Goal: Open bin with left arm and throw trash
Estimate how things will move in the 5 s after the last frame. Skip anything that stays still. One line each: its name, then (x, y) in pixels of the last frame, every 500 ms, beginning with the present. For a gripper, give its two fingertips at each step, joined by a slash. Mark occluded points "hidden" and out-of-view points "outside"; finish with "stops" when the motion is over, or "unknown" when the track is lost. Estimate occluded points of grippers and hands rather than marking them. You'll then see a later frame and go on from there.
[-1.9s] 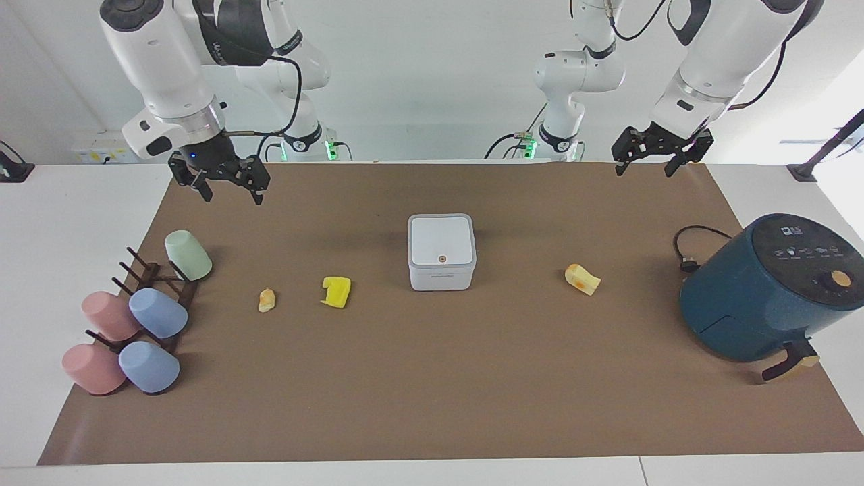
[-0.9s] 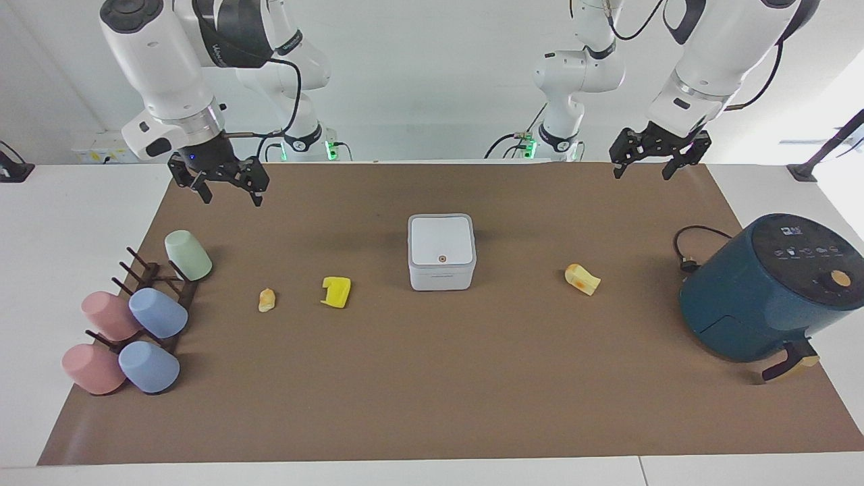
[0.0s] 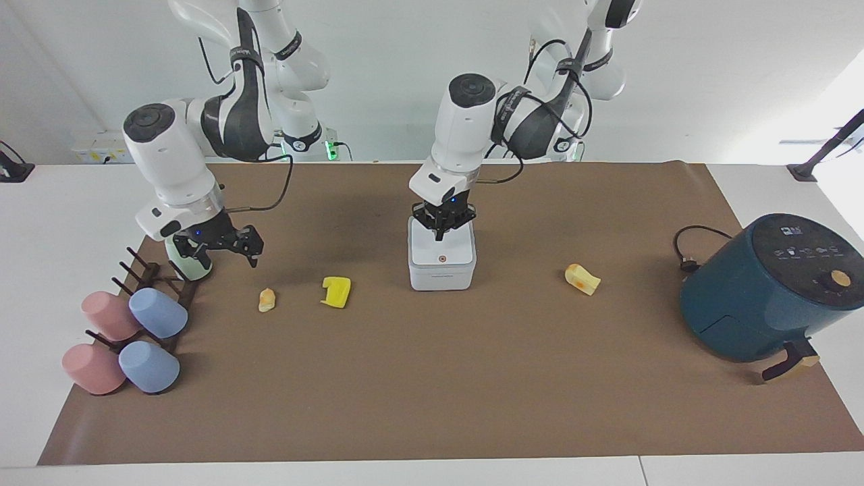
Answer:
small tan scrap: (267, 300) (267, 300) (267, 300) (265, 301) (274, 294) (310, 272) (398, 248) (428, 243) (423, 251) stops
robot's left gripper: (437, 240)/(438, 240) (432, 256)/(433, 256) (436, 255)/(436, 255) (437, 257)/(437, 257) (439, 256)/(439, 256) (503, 226)/(504, 226) (582, 262)/(613, 258) (591, 297)/(608, 272) (579, 295)/(590, 268) (581, 288)/(584, 280) (592, 290)/(593, 289)
robot's right gripper: (210, 267)/(253, 265) (231, 290)/(271, 287) (243, 297)/(281, 294) (255, 299)/(275, 297) (270, 295)/(272, 295) (305, 269)/(308, 269) (400, 244)/(403, 244) (428, 234)/(432, 234) (406, 229)/(440, 232) (332, 262)/(370, 260) (315, 287)/(352, 283)

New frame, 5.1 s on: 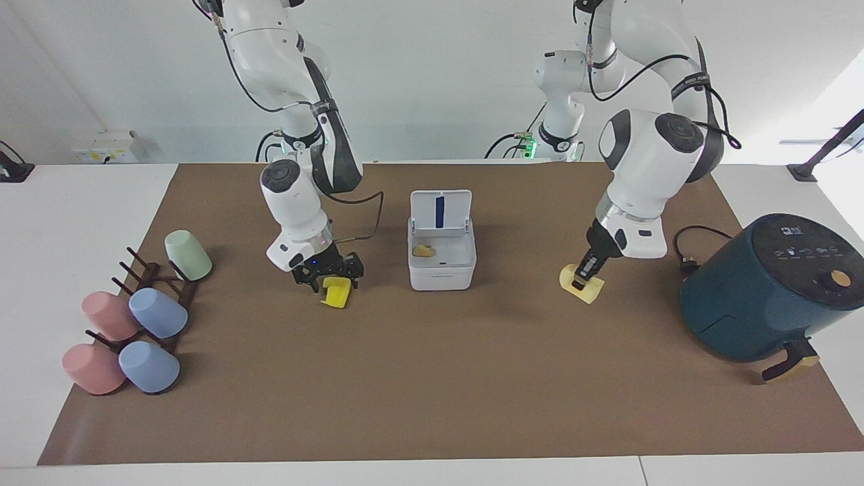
bright yellow scrap: (336, 292) (331, 293) (328, 288) (329, 280) (337, 275) (344, 275) (365, 270) (415, 254) (430, 252) stops
pale yellow peel: (582, 283) (479, 260) (450, 248) (453, 245) (450, 248) (433, 252) (429, 254) (428, 255) (430, 256) (435, 257) (437, 258)
robot's left gripper: (578, 288)/(579, 287) (471, 258)/(474, 258) (438, 240)/(440, 240) (430, 244)/(450, 246) (426, 239)/(463, 244) (431, 241)/(468, 246) (578, 244)/(621, 242) (614, 184)/(660, 181) (618, 190)/(662, 187) (624, 186)/(668, 184) (628, 179)/(673, 178)
robot's right gripper: (319, 291)/(354, 287) (328, 296)/(347, 294) (333, 291)/(334, 291) (333, 274)/(335, 274) (346, 271)/(348, 271) (350, 272)/(351, 272) (383, 267)/(384, 267) (439, 246)/(441, 246) (435, 242)/(450, 246) (405, 238)/(440, 247) (306, 266)/(346, 271)

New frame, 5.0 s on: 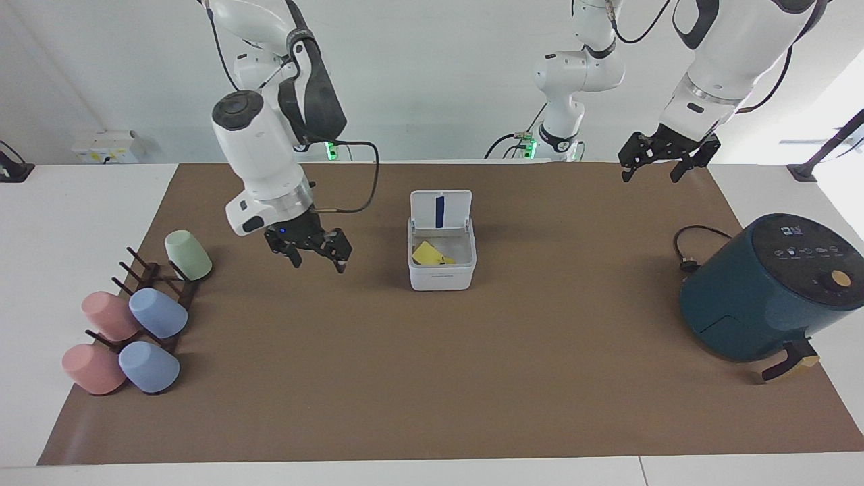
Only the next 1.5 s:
robot's right gripper: (300, 265)/(341, 270) (230, 245)/(272, 251) (208, 216)/(254, 224) (192, 198)/(239, 203)

